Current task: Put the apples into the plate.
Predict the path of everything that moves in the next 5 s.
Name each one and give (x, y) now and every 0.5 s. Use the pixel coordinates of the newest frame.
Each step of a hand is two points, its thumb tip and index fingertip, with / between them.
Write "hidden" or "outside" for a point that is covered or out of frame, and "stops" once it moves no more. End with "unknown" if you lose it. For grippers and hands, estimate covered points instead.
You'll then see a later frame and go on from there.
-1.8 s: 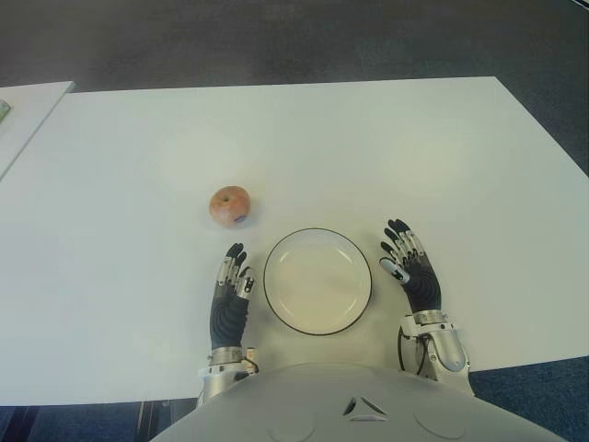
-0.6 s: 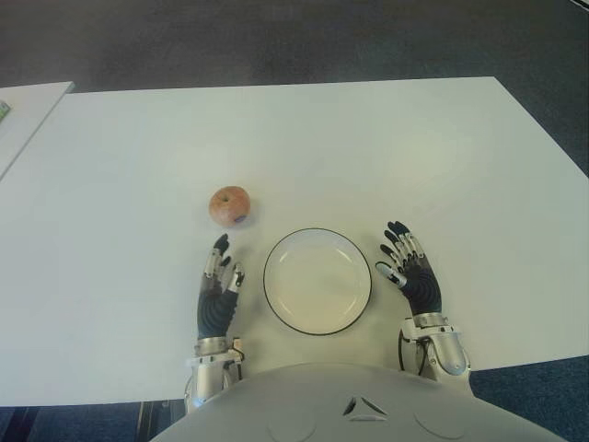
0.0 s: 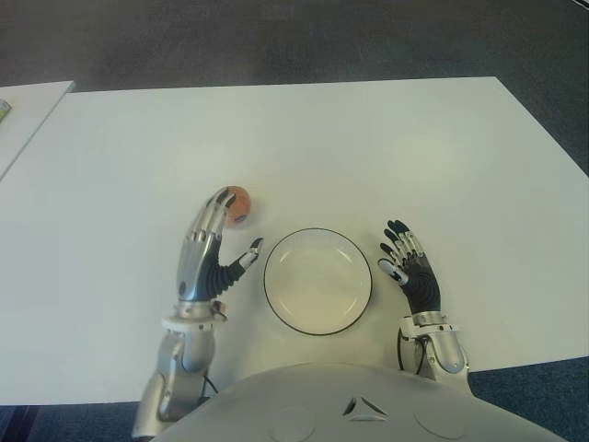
red apple: (230, 206) (230, 206) (230, 206) (230, 206) (230, 206) (230, 206) (230, 206) (230, 206) (229, 204) (227, 202) (222, 196)
left robot hand: (262, 239)/(235, 193) (255, 217)/(238, 161) (253, 203)/(244, 144) (257, 205)/(251, 153) (263, 211)/(257, 161) (267, 215)/(261, 168) (265, 221)/(258, 175) (259, 223)/(253, 178) (253, 224)/(246, 178) (247, 223)/(240, 177) (241, 217)/(232, 173)
right robot hand: (378, 261)/(396, 220) (375, 257)/(393, 217) (374, 255)/(392, 214) (377, 254)/(393, 214) (380, 255)/(395, 215) (381, 255)/(396, 215) (380, 255)/(397, 215) (382, 253)/(399, 214) (385, 252)/(400, 213) stops

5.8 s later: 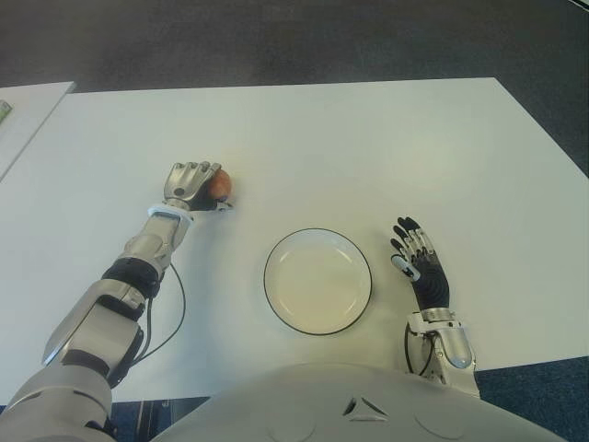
red apple: (213, 186) (214, 186) (220, 190) (234, 192) (237, 164) (249, 149) (276, 167) (303, 190) (319, 217) (329, 236) (336, 252)
left robot hand: (233, 206)/(221, 167) (235, 206)/(222, 167) (241, 208)/(226, 170) (256, 212)/(241, 172) (262, 189)/(245, 138) (275, 181)/(261, 117) (299, 203)/(291, 135) (322, 227)/(320, 159) (336, 254)/(338, 188) (344, 273)/(347, 207) (350, 289)/(355, 225)

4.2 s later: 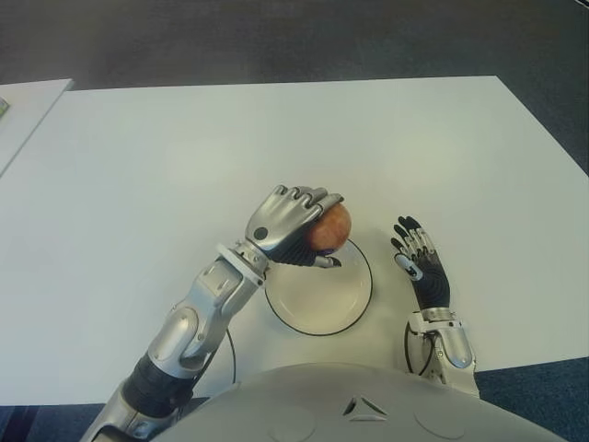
red apple: (325, 227) (331, 241) (339, 259) (338, 274) (332, 283) (330, 286) (331, 283) (332, 278) (334, 282) (346, 292) (344, 291)
left robot hand: (341, 264)/(343, 198) (346, 278)/(350, 214) (352, 297)/(358, 232) (350, 312)/(357, 248) (345, 320)/(352, 257) (343, 322)/(349, 259) (345, 319)/(349, 255) (350, 311)/(347, 247) (354, 308)/(345, 243) (354, 308)/(351, 234) (352, 307)/(347, 233)

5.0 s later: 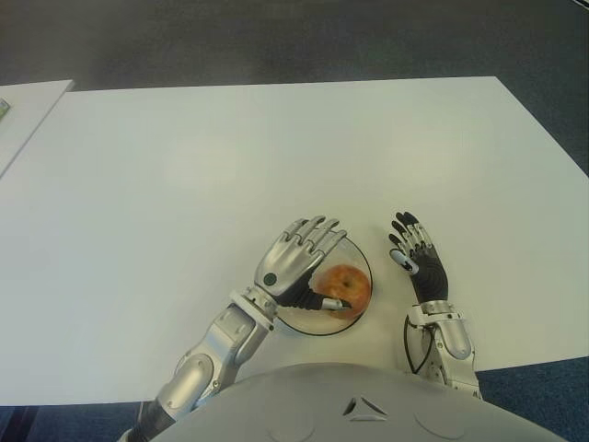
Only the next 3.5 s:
red apple: (344, 291) (331, 294) stops
left robot hand: (352, 307)/(347, 233) (320, 231)/(289, 177) (272, 239)/(251, 203) (235, 247)/(223, 225) (241, 250)/(231, 229) (250, 256)/(239, 233) (246, 266)/(233, 243) (246, 271)/(231, 248)

